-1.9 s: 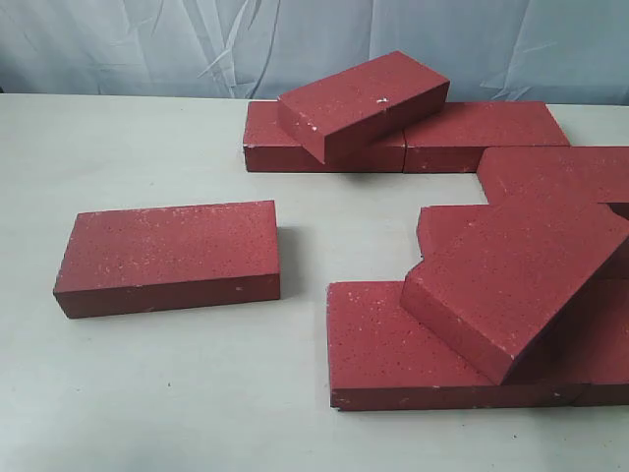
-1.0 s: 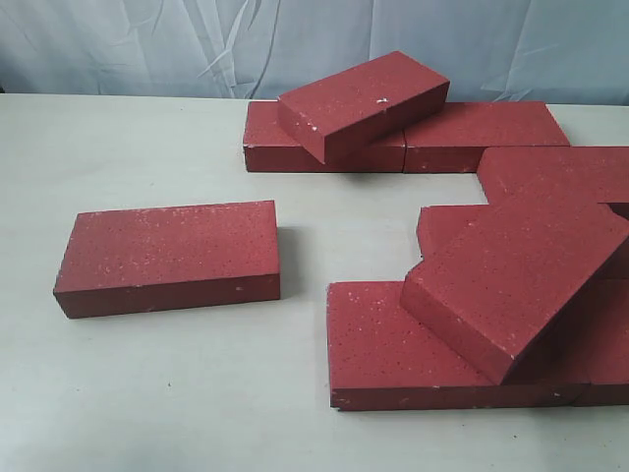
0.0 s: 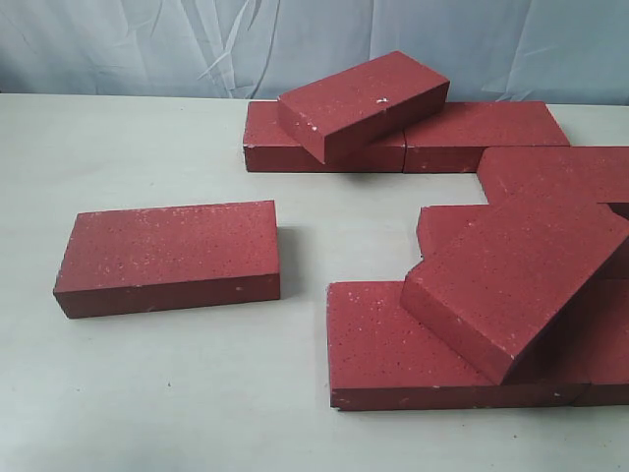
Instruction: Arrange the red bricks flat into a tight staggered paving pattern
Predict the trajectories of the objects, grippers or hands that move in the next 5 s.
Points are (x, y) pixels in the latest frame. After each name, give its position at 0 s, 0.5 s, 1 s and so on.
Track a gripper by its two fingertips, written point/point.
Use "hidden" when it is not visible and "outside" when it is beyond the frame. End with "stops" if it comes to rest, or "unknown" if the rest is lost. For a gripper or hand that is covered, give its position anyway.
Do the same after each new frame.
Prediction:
robot's right gripper: outside outside outside outside outside outside outside outside outside outside (622, 143)/(622, 143)

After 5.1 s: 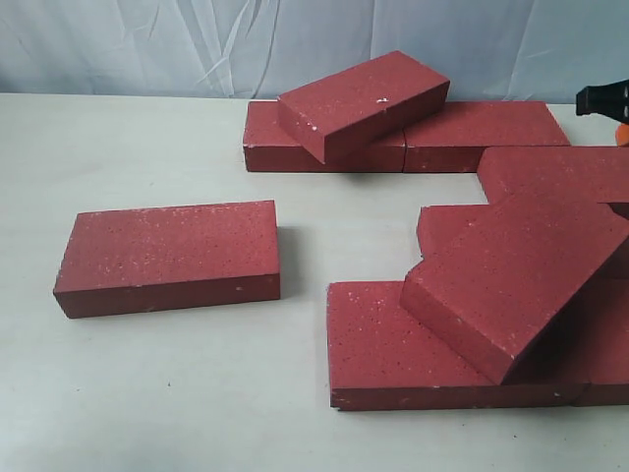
red brick: (517, 275) (517, 275) (512, 276) (494, 276) (494, 276) (494, 276) (505, 287) stops
robot's right gripper: (627, 141)/(627, 141) (610, 175)/(610, 175) (598, 213)/(598, 213) (611, 228)/(611, 228) (483, 174)/(483, 174) (445, 213)/(445, 213) (472, 229)/(472, 229) (415, 190)/(415, 190) (317, 229)/(317, 229) (211, 311)/(211, 311) (198, 301)/(198, 301)

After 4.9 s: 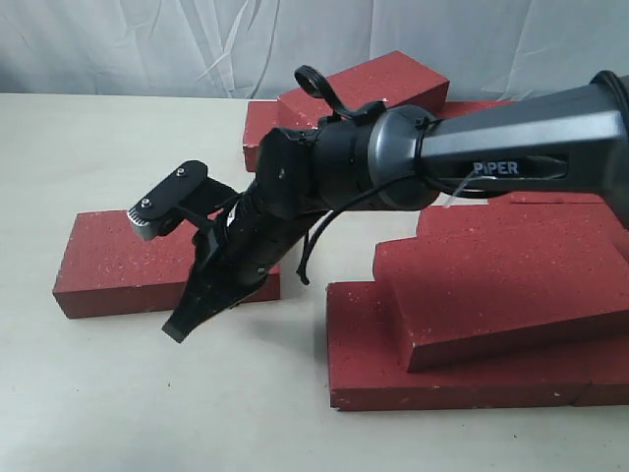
red brick: (170, 259) (177, 253) (180, 248) (182, 246) (182, 246) (182, 246) (182, 246) (182, 246) (182, 246) (182, 246) (189, 241)
robot's right gripper: (198, 305)/(198, 305) (215, 275)/(215, 275) (223, 251)/(223, 251) (245, 229)/(245, 229) (285, 208)/(285, 208) (257, 186)/(257, 186) (143, 209)/(143, 209) (157, 247)/(157, 247) (184, 247)/(184, 247) (155, 220)/(155, 220) (167, 230)/(167, 230)

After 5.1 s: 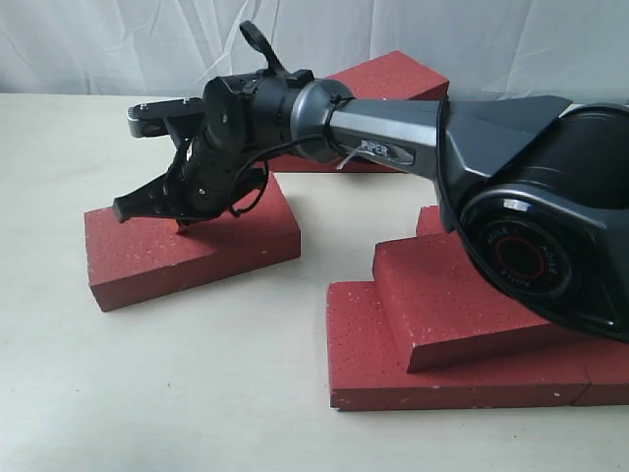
red brick: (191, 240) (232, 221) (261, 216) (261, 216) (261, 216) (265, 208) (273, 196) (276, 191) stops
robot's right gripper: (177, 226)/(177, 226) (219, 208)/(219, 208) (247, 184)/(247, 184) (210, 225)/(210, 225) (205, 267)/(205, 267) (196, 249)/(196, 249) (219, 231)/(219, 231) (226, 249)/(226, 249) (242, 246)/(242, 246) (230, 266)/(230, 266) (190, 231)/(190, 231)

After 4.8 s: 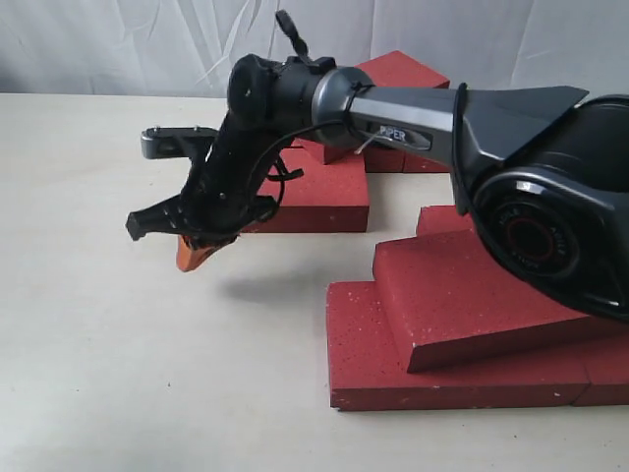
robot's left gripper: outside outside outside outside outside outside outside outside outside (28, 209)/(29, 209) (34, 205)/(35, 205)
robot's right gripper: (179, 268)/(179, 268) (223, 194)/(223, 194) (246, 173)/(246, 173) (288, 195)/(288, 195) (387, 166)/(387, 166) (419, 128)/(419, 128) (419, 122)/(419, 122) (431, 125)/(431, 125) (431, 124)/(431, 124) (441, 153)/(441, 153) (444, 173)/(444, 173)

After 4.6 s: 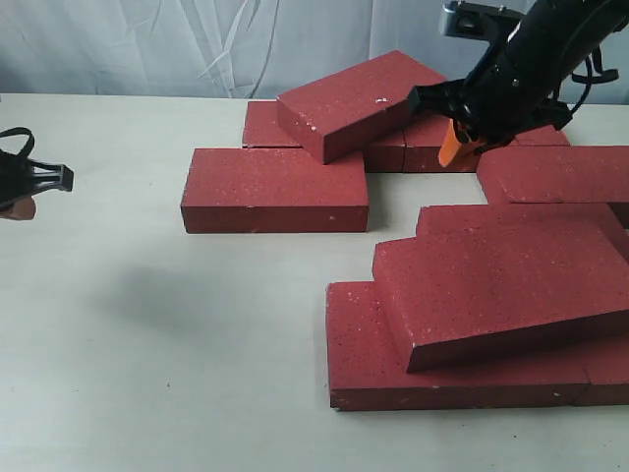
red brick: (276, 191) (276, 191) (276, 191) (276, 191) (283, 191) (312, 192) (317, 191) (323, 190) stops
robot's left gripper: (30, 211)/(31, 211) (38, 202)/(38, 202) (70, 210)/(70, 210) (135, 211)/(135, 211) (193, 212)/(194, 212) (232, 208)/(232, 208) (248, 205)/(248, 205) (250, 194)/(250, 194) (213, 188)/(214, 188) (239, 196)/(239, 196) (248, 194)/(248, 194)
robot's right gripper: (443, 164)/(443, 164) (446, 175)/(446, 175) (443, 167)/(443, 167) (443, 165)/(443, 165) (441, 164)/(441, 164) (440, 163)/(440, 163) (440, 163)/(440, 163) (440, 162)/(440, 162) (456, 137)/(456, 137) (435, 144)/(435, 144) (427, 160)/(427, 160)

